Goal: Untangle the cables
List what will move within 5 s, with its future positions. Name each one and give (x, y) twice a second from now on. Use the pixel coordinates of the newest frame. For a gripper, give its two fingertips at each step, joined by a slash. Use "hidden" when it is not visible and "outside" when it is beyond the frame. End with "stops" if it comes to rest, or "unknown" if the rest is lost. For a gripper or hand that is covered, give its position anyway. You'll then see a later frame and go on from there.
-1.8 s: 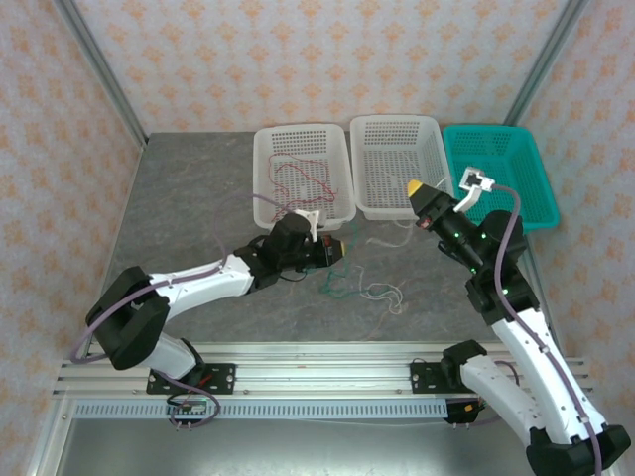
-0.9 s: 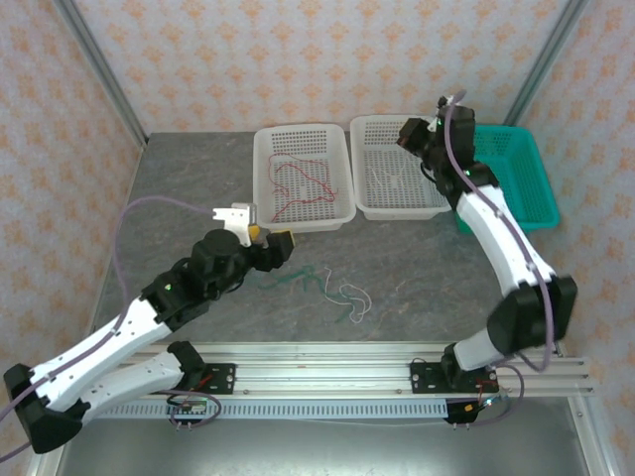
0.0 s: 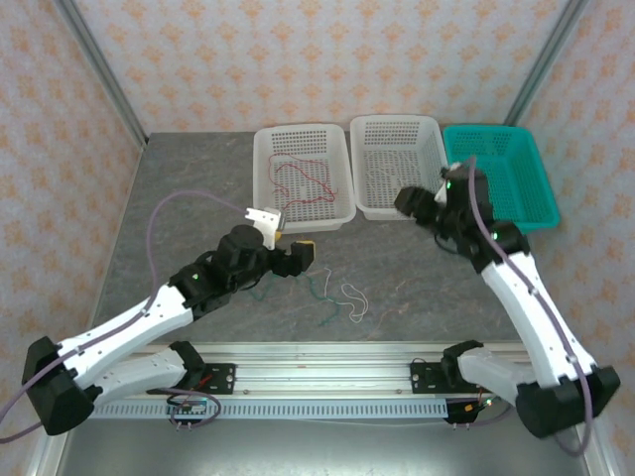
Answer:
white cable: (347, 298) (347, 298) (348, 298) (347, 281) (346, 232) (358, 198) (371, 191) (372, 191) (372, 192) (378, 178) (387, 153)
robot's left gripper: (280, 234)/(311, 243) (281, 233)/(312, 237) (260, 236)/(292, 240) (257, 238)/(289, 242) (313, 221)/(338, 230) (359, 203)/(360, 203) (354, 190)/(355, 190) (360, 195)/(360, 196) (345, 198)/(345, 198) (306, 206)/(318, 211) (274, 213)/(306, 228)
robot's right gripper: (400, 198)/(419, 209) (339, 283)/(355, 284) (322, 271)/(333, 272) (329, 254)/(329, 254) (344, 199)/(344, 199) (360, 172)/(360, 172) (409, 224)/(426, 228) (359, 222)/(384, 213) (387, 194)/(388, 194) (438, 175)/(438, 175) (434, 109)/(434, 110)

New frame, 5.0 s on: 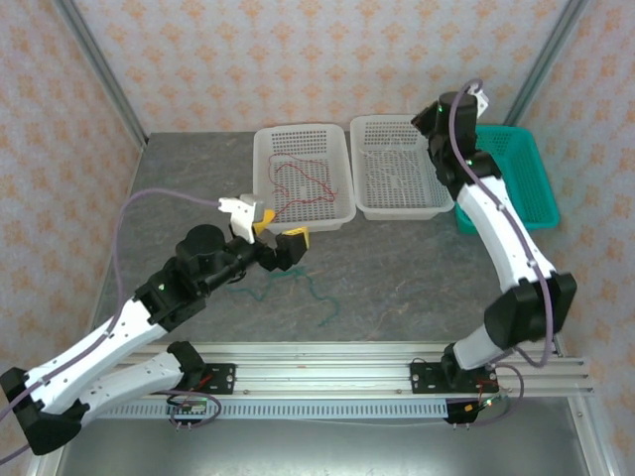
white cable: (387, 153) (389, 174) stops
green cable: (309, 284) (309, 284) (309, 284) (309, 283) (310, 283) (313, 283) (336, 287) (344, 294) (344, 292) (354, 258) (340, 263)
green cable: (269, 282) (269, 282) (269, 282) (270, 280) (272, 279) (275, 278) (295, 281) (300, 283) (298, 278) (309, 262) (303, 267)
robot's left gripper: (274, 213)/(306, 228) (242, 222)/(280, 228) (218, 233)/(252, 219) (207, 275)/(225, 261) (218, 283)/(227, 276) (227, 281)/(227, 281) (254, 264)/(254, 264) (261, 268)/(261, 268) (250, 262)/(251, 262) (254, 259)/(254, 259) (243, 262)/(243, 262)
robot's right gripper: (434, 110)/(435, 110) (391, 139)/(412, 155) (366, 159)/(387, 170) (331, 215)/(351, 219) (329, 214)/(350, 218) (335, 214)/(357, 219) (303, 247)/(327, 246) (295, 268)/(311, 266) (315, 261)/(316, 261) (374, 253)/(374, 253) (445, 242)/(445, 242)

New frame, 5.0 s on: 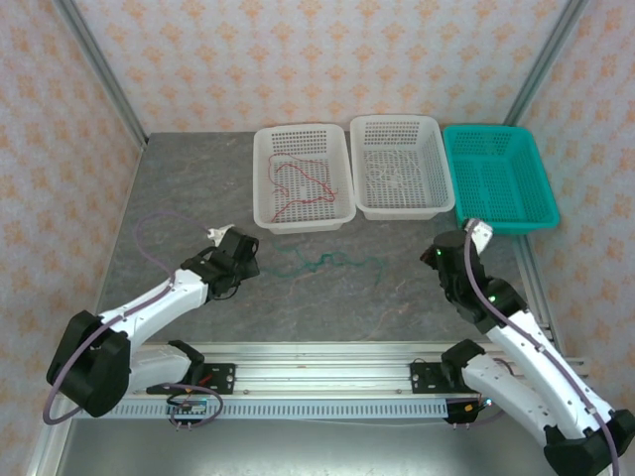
green cable: (340, 262) (341, 277) (346, 287) (365, 275) (384, 262) (410, 254) (445, 253) (449, 213) (456, 171) hidden (474, 167)
green cable: (303, 267) (304, 277) (307, 283) (314, 274) (321, 264) (321, 263) (312, 273) (306, 278) stops
robot's left gripper: (243, 262)/(243, 262) (272, 269)/(272, 269) (274, 270)/(274, 270) (257, 266)/(257, 266) (256, 261)/(257, 261) (254, 261)/(254, 261) (238, 277)/(244, 275) (224, 253)/(256, 245) (247, 241)/(277, 249) (254, 242)/(283, 255) (226, 244)/(261, 246)
robot's right gripper: (443, 241)/(443, 241) (324, 268)/(339, 262) (313, 280)/(320, 275) (370, 241)/(370, 241) (452, 234)/(452, 235) (496, 222)/(496, 223) (502, 221)/(503, 221) (494, 181)/(494, 182) (508, 115)/(508, 116) (504, 126)/(505, 127) (477, 123)/(508, 142)

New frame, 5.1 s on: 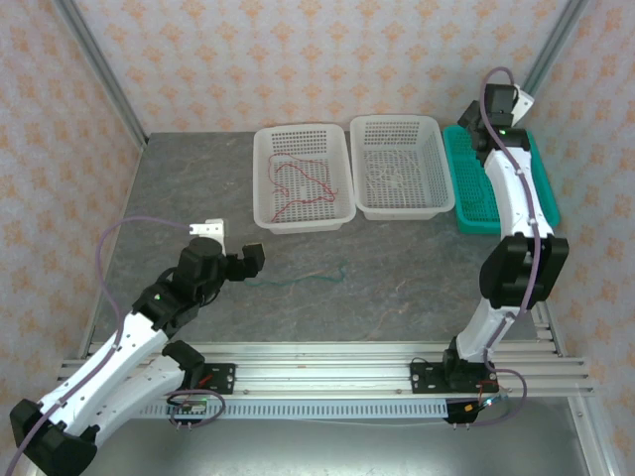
green cable: (304, 279) (304, 279) (304, 279) (303, 272) (303, 270) (308, 275) (326, 278) (379, 221) (433, 165) (458, 169) (483, 174)
robot's left gripper: (220, 247)/(256, 246) (212, 260)/(247, 248) (233, 276)/(246, 269) (239, 276)/(239, 276) (248, 260)/(248, 260) (261, 256)/(261, 256) (261, 246)/(268, 245) (287, 240)/(312, 253) (305, 247)/(325, 269) (293, 242)/(317, 263) (255, 231)/(291, 239)
robot's right gripper: (478, 118)/(510, 139) (420, 156)/(447, 176) (328, 233)/(355, 236) (329, 234)/(357, 237) (309, 267)/(334, 249) (299, 287)/(308, 268) (306, 284)/(307, 283) (346, 221)/(347, 221) (465, 124)/(466, 124) (486, 133)/(486, 133) (475, 155)/(497, 158)

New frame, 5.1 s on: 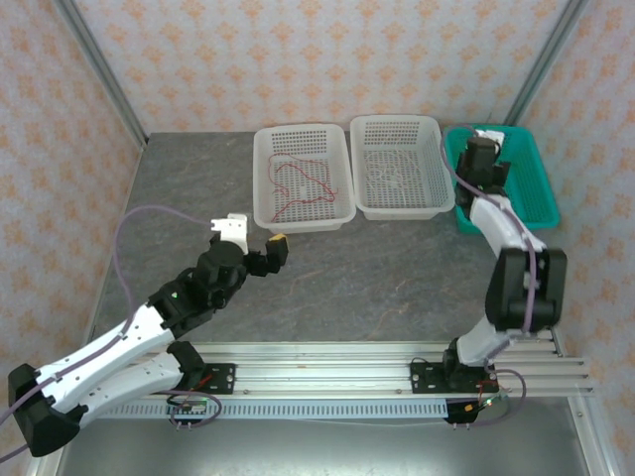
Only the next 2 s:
robot's left gripper: (243, 232)/(280, 236) (185, 235)/(224, 222) (164, 244)/(199, 226) (169, 238)/(204, 227) (189, 225)/(224, 221)
robot's right gripper: (474, 160)/(499, 165) (451, 220)/(481, 233) (436, 219)/(469, 231) stops

